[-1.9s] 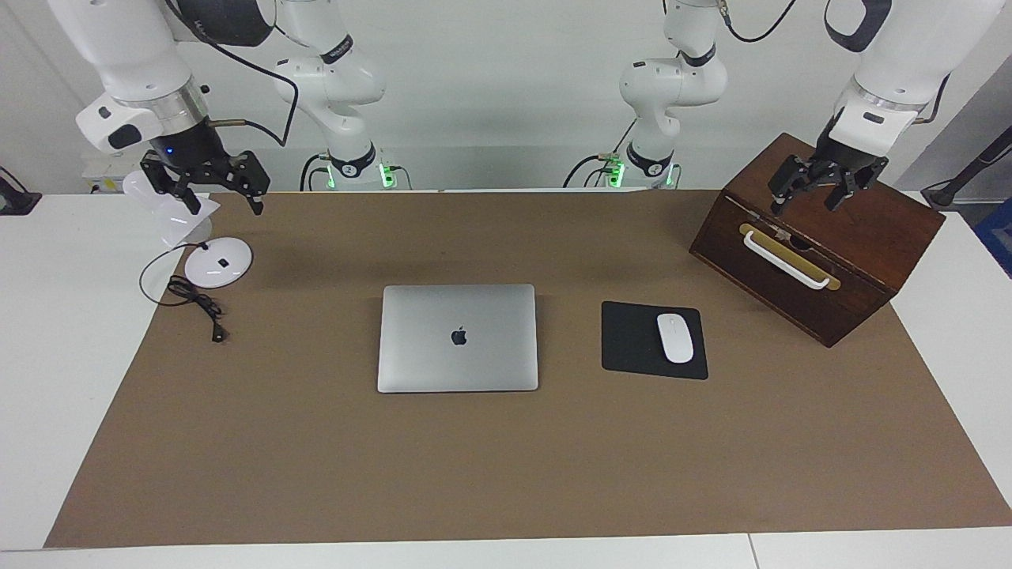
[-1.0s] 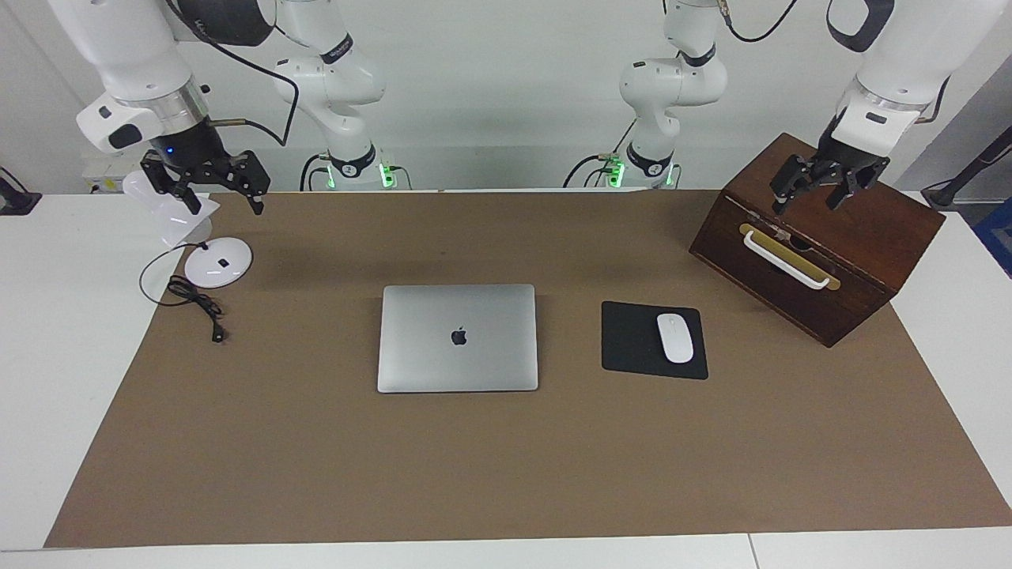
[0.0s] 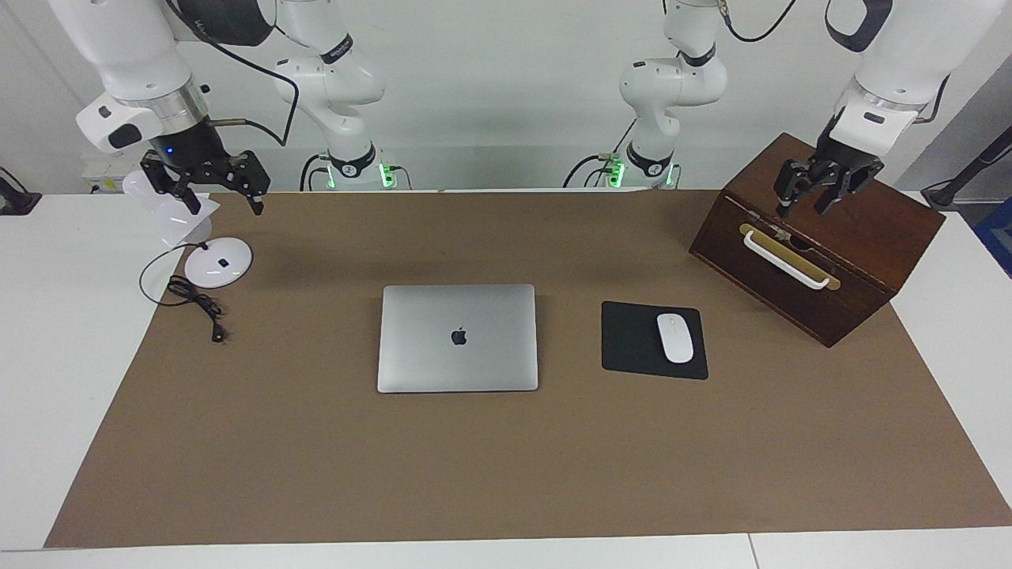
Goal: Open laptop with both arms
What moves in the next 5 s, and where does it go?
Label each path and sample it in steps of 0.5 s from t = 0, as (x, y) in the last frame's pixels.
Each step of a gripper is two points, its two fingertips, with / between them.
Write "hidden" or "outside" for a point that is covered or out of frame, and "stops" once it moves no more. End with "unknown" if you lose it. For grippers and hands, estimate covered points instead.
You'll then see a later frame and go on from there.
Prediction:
robot's left gripper: (783, 212)/(820, 208) (801, 213)/(802, 213) (782, 222)/(783, 222) (725, 247)/(725, 247) (671, 248)/(672, 249) (623, 246)/(624, 246) (593, 251)/(594, 251) (565, 274)/(565, 274) (556, 283)/(556, 283) (542, 294)/(542, 294) (531, 299)/(532, 299)
robot's right gripper: (198, 210)/(257, 210) (197, 211)/(256, 211) (197, 214)/(256, 215) (208, 239)/(265, 238) (255, 257)/(303, 252) (347, 263)/(385, 254) (416, 230)/(445, 210) (436, 223)/(451, 210) (434, 228)/(445, 220) (431, 241)/(447, 236) (429, 252)/(447, 251)

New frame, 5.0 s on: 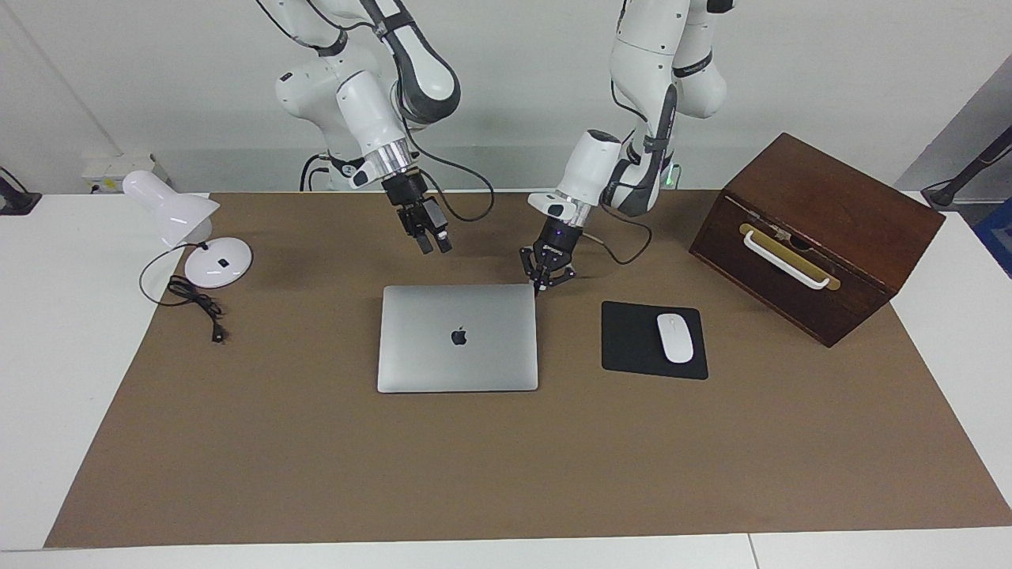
robot's right gripper: (429, 252)/(447, 250) (429, 260)/(447, 260) (428, 271)/(446, 273) (428, 279)/(447, 283) (429, 286)/(448, 291) (429, 291)/(448, 296) (443, 300)/(463, 302) (447, 314)/(465, 315) (438, 331)/(453, 331) (430, 341)/(443, 339) (421, 348)/(433, 346)

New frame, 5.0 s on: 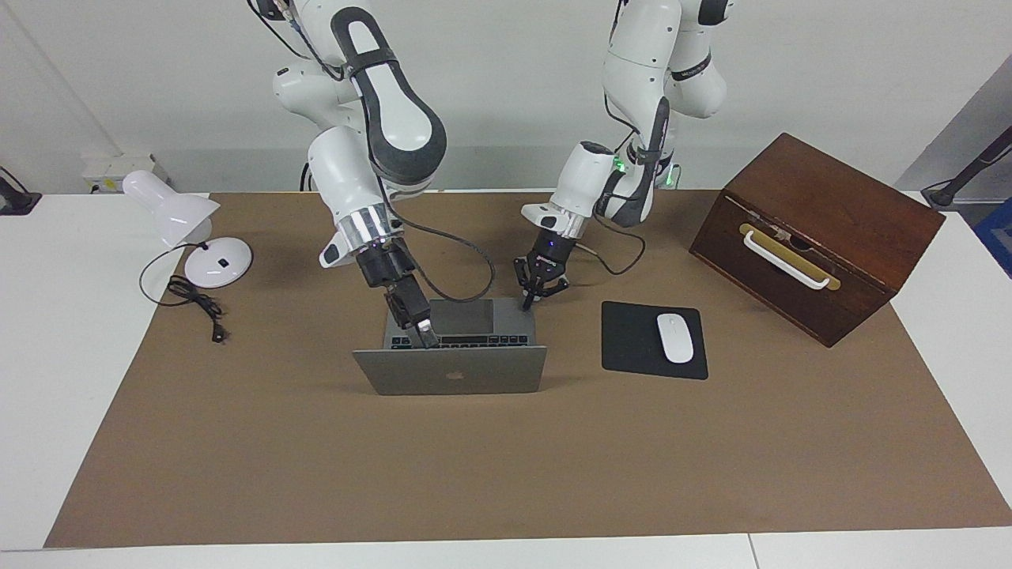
robot's left gripper: (525, 310)/(526, 310) (525, 310)/(526, 310) (524, 309)/(524, 309) (518, 307)/(519, 307) (523, 296)/(523, 296) (533, 291)/(534, 291) (558, 275)/(559, 275) (611, 248)/(611, 248) (675, 220)/(675, 220) (712, 213)/(735, 216) (746, 207)/(795, 210)
robot's right gripper: (421, 348)/(433, 346) (466, 329)/(479, 324) (498, 299)/(511, 285) (452, 316)/(471, 294) (380, 327)/(410, 302) (319, 322)/(358, 298) (245, 295)/(296, 277) (200, 259)/(263, 247) (180, 203)/(240, 196) (186, 161)/(239, 160) (215, 175)/(265, 177)

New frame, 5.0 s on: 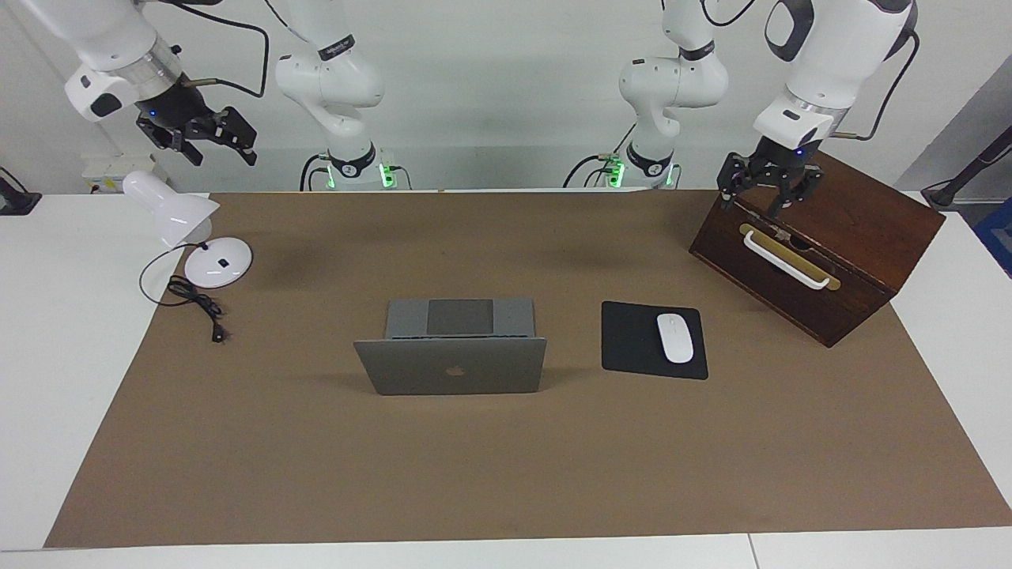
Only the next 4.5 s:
robot's left gripper: (745, 207)/(794, 210) (768, 202)/(818, 203) (795, 192)/(848, 193) (787, 209)/(838, 208) (778, 214)/(827, 212) (774, 209)/(824, 208) stops
robot's right gripper: (214, 175)/(264, 177) (240, 185)/(291, 189) (247, 189)/(299, 191) (248, 193)/(301, 194) (226, 192)/(282, 193) (218, 193)/(276, 195) (220, 194)/(276, 196) (228, 200)/(283, 202) (221, 200)/(277, 203) (219, 197)/(275, 200)

